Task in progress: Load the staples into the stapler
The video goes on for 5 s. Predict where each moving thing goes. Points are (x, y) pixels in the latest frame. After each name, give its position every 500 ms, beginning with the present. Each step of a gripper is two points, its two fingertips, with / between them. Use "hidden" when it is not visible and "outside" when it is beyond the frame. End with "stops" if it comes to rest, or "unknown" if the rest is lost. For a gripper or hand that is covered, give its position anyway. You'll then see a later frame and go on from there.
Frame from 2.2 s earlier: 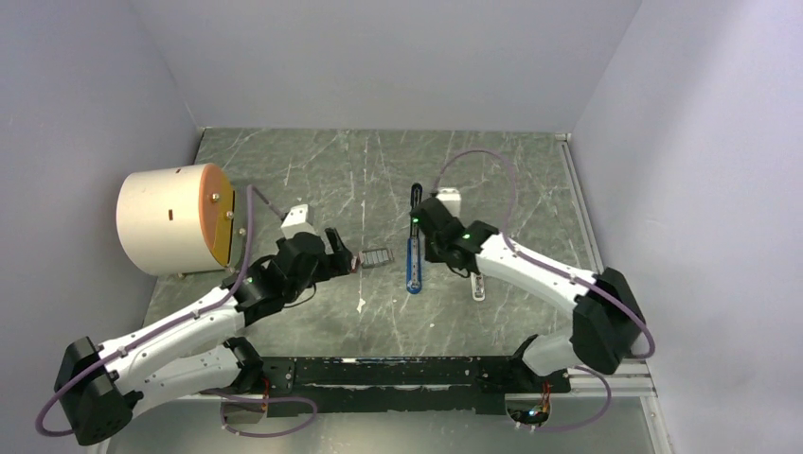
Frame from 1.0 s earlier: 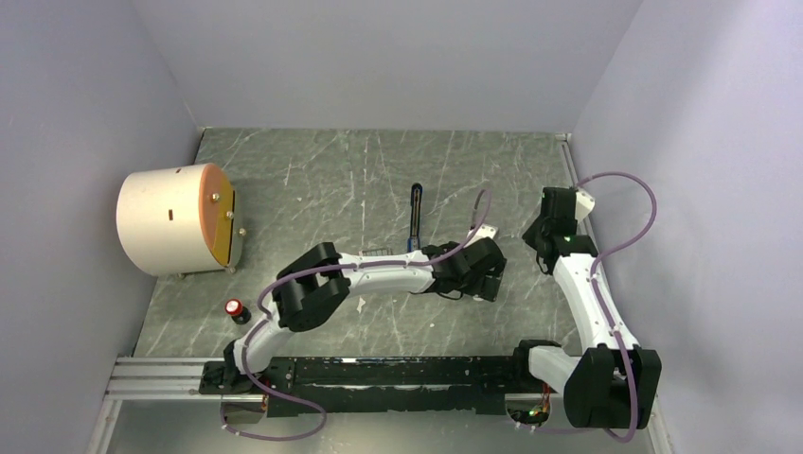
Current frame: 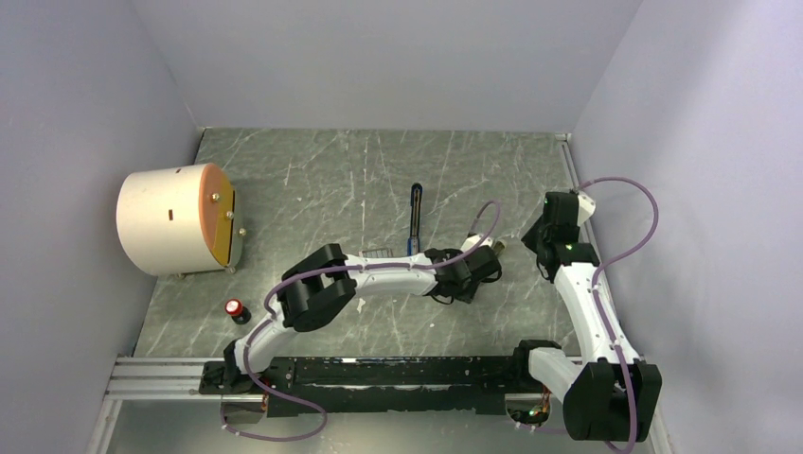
small beige and white stapler: (484, 271) (484, 271) hidden hidden hidden hidden (452, 262) stops
robot's left gripper: (456, 288)/(469, 295) (455, 282)/(472, 293) (462, 283)/(471, 292) (448, 284)/(457, 290) (432, 282)/(448, 288) (430, 283)/(453, 291) (435, 291)/(451, 296) (427, 287)/(448, 293) (378, 245)/(403, 248) (347, 233)/(373, 232) (346, 234)/(372, 233)
robot's right gripper: (531, 236)/(535, 239) (529, 236)/(533, 239) (528, 236)/(532, 239) (526, 236)/(530, 239) (510, 239)/(514, 242) (489, 244)/(493, 246) (480, 246)/(484, 248) (467, 252)/(471, 253) (447, 266)/(451, 267) (444, 271)/(448, 272) (443, 272)/(448, 273)

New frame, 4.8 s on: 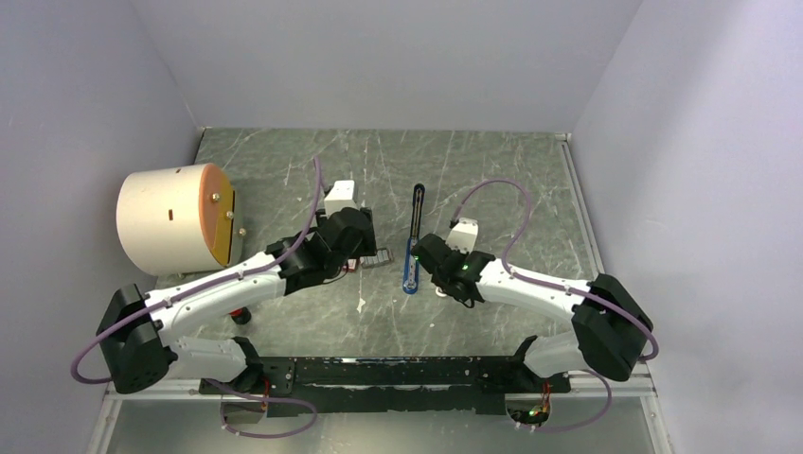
robot's left gripper: (347, 234)/(372, 233) (346, 235)/(372, 234) (346, 235)/(371, 234) (346, 236)/(371, 235) (347, 237)/(372, 236) (347, 237)/(372, 236) (347, 240)/(375, 239) (352, 256)/(385, 255) (383, 271)/(403, 274) (419, 270)/(432, 271) (434, 277)/(437, 277)
robot's right gripper: (443, 271)/(447, 273) (445, 270)/(449, 271) (445, 271)/(449, 273) (445, 273)/(449, 274) (446, 274)/(450, 275) (445, 273)/(454, 276) (446, 254)/(461, 259) (447, 231)/(470, 237) (452, 229)/(466, 232) (448, 227)/(458, 228) (445, 225)/(455, 226)

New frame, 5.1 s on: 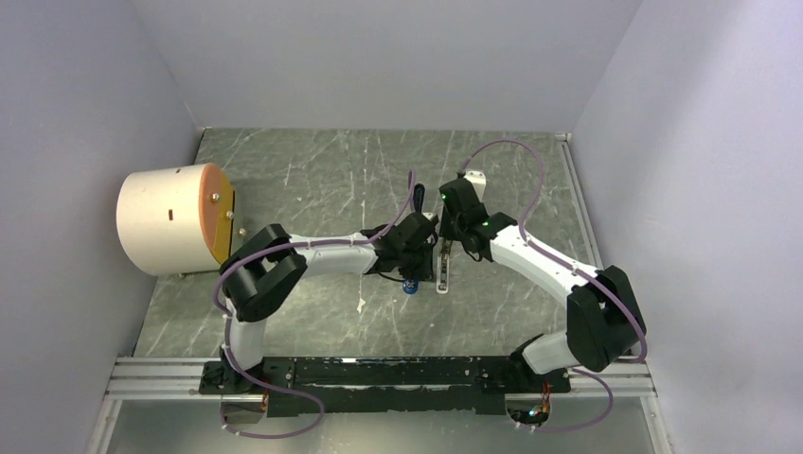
small beige and white stapler: (444, 262) (444, 263) (444, 263) (445, 256) (450, 262) (448, 273) (446, 275) (443, 276) stops
robot's right gripper: (446, 226)/(456, 227) (446, 227)/(456, 229) (447, 232)/(457, 234) (446, 237)/(456, 239) (451, 245)/(461, 247) (453, 246)/(463, 248) (450, 244)/(460, 246) (450, 244)/(460, 246) (450, 248)/(460, 250) (444, 267)/(454, 270) (435, 286)/(445, 288)

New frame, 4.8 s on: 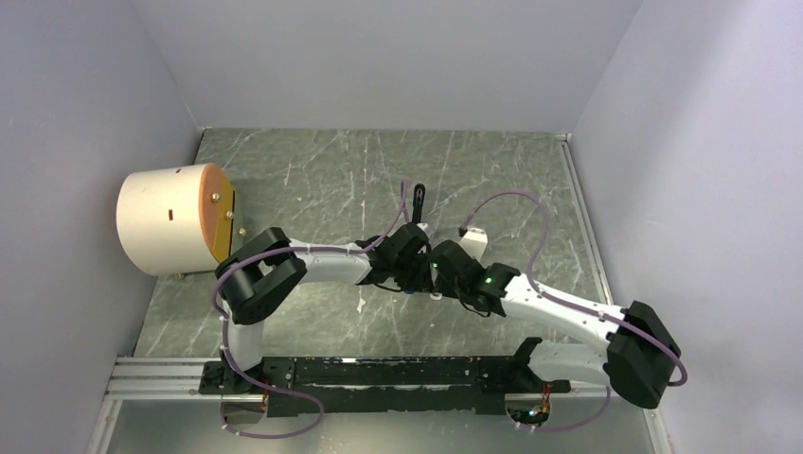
small beige and white stapler: (438, 278) hidden hidden hidden (468, 235) stops
robot's left gripper: (431, 293)/(434, 293) (424, 296)/(427, 296) (417, 274)/(422, 274) (378, 250)/(384, 250) (375, 260)/(381, 259) (369, 251)/(379, 250) (343, 252)/(371, 249) (353, 267)/(376, 264) (374, 284)/(385, 282) (394, 291)/(403, 291) (407, 284)/(413, 284)
robot's right gripper: (438, 281)/(448, 284) (433, 289)/(442, 291) (438, 280)/(448, 282) (461, 247)/(471, 248) (454, 239)/(478, 240) (441, 216)/(473, 217) (400, 198)/(431, 198) (408, 189)/(427, 190) (411, 191)/(420, 191) (417, 197)/(426, 197) (413, 199)/(423, 199)

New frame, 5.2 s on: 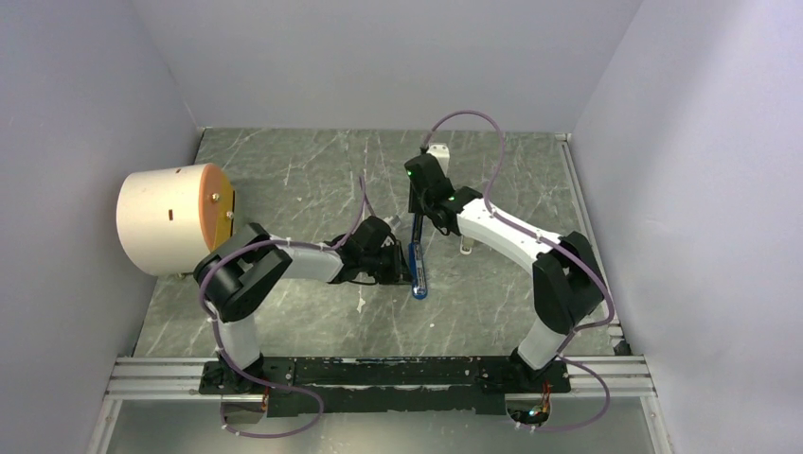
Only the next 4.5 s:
blue and black stapler: (418, 247) (421, 256) (423, 262) (425, 265) (425, 266) hidden hidden (424, 260) stops
robot's left gripper: (411, 283)/(414, 283) (415, 282)/(418, 281) (416, 281)/(419, 280) (416, 280)/(419, 279) (417, 277)/(420, 276) (418, 275)/(420, 274) (413, 276)/(416, 276) (403, 275)/(408, 275) (365, 230)/(384, 231) (260, 175)/(305, 172)
robot's right gripper: (414, 201)/(424, 201) (415, 217)/(425, 216) (421, 228)/(431, 228) (421, 247)/(431, 246) (427, 274)/(436, 274) (427, 289)/(436, 288) (422, 280)/(434, 279) (412, 259)/(440, 258) (454, 222)/(494, 229) (520, 198)/(564, 212)

